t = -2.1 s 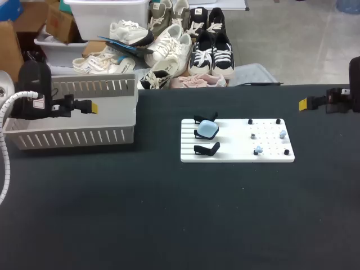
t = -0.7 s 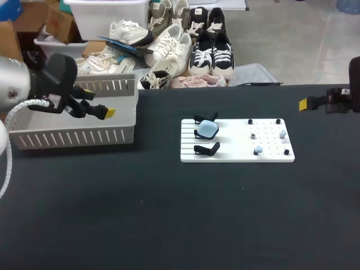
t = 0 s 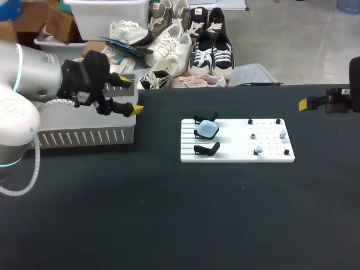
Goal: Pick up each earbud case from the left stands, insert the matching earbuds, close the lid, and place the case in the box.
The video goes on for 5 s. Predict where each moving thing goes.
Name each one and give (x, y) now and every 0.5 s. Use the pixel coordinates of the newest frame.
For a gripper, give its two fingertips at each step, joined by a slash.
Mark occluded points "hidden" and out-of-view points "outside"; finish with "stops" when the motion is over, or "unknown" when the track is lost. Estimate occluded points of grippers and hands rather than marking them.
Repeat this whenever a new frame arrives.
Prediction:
robot's left gripper: (128, 85)/(140, 109) (132, 84)/(143, 107) (132, 83)/(143, 108) (146, 90)/(152, 117) (165, 89)/(168, 114) (179, 97)/(181, 120) (190, 105)/(190, 127) (190, 108)/(191, 130) (192, 112)/(193, 134) (194, 114)/(195, 135) (200, 115)/(200, 135)

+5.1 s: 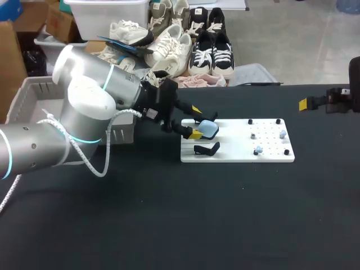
robot's left gripper: (200, 115)/(201, 135) (201, 118)/(203, 138) (202, 120)/(204, 140) (202, 121)/(204, 141) (203, 122)/(205, 141) (204, 122)/(206, 139) (204, 125)/(205, 138) (204, 126)/(205, 136) (204, 126)/(205, 135) stops

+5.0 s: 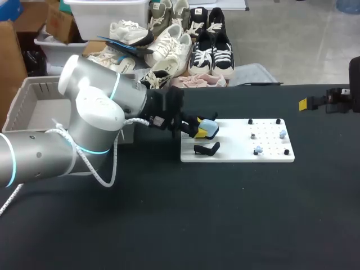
light blue earbud case: (208, 128) (207, 120) (211, 108) (222, 100) (232, 101) (237, 103) (235, 104) (233, 105) (228, 107) (229, 108) (234, 111)
robot's left gripper: (205, 127)/(206, 133) (204, 119)/(205, 125) (208, 106)/(209, 112) (220, 99)/(220, 105) (232, 100)/(232, 106) (235, 103)/(235, 109) (235, 104)/(235, 111) (233, 108)/(233, 114) (226, 106)/(227, 113) (227, 110)/(228, 117) (233, 113)/(234, 120)
robot's right gripper: (302, 106)/(327, 108) (302, 106)/(327, 108) (283, 115)/(307, 114) (259, 114)/(282, 111) (245, 112)/(267, 108) (243, 108)/(265, 105) (244, 105)/(265, 102) (253, 91)/(275, 88) (270, 99)/(294, 97) (277, 106)/(302, 103) (281, 105)/(306, 102)

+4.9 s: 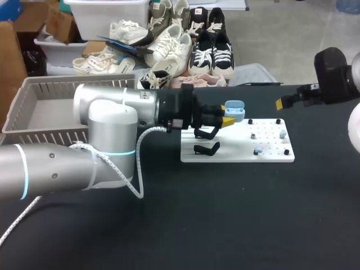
robot's right gripper: (280, 105)/(305, 102) (281, 106)/(306, 102) (283, 118)/(308, 109) (277, 125)/(303, 114) (277, 133)/(304, 121) (274, 136)/(302, 126) (276, 142)/(303, 132) (277, 140)/(299, 130) (278, 137)/(295, 131) (280, 138)/(293, 132) (281, 137)/(293, 132)

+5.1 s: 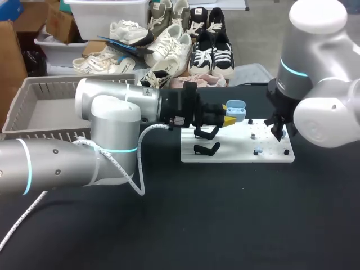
light blue earbud: (283, 134) (283, 134) (283, 134) (283, 134) (283, 134) (284, 134) (284, 134) (286, 130) (288, 128) (289, 127) (290, 126)
robot's right gripper: (281, 137)/(292, 132) (281, 136)/(291, 131) (282, 136)/(291, 132) (281, 137)/(289, 133) (281, 136)/(288, 133) (282, 135)/(289, 133) (284, 135)/(288, 133) (286, 129)/(291, 128) (289, 131)/(294, 130) (289, 131)/(294, 130) (289, 126)/(295, 126)

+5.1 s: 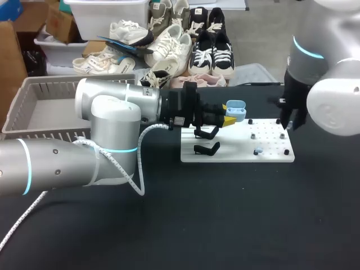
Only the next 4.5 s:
light blue earbud: (290, 125) (281, 124) (272, 122) (264, 120) (256, 118) (250, 113) (243, 109) (238, 105) stops
robot's right gripper: (288, 126)/(294, 126) (279, 124)/(285, 126) (276, 124)/(282, 126) (267, 123)/(273, 126) (254, 117)/(260, 120) (243, 110)/(248, 112) (239, 106)/(243, 109) stops

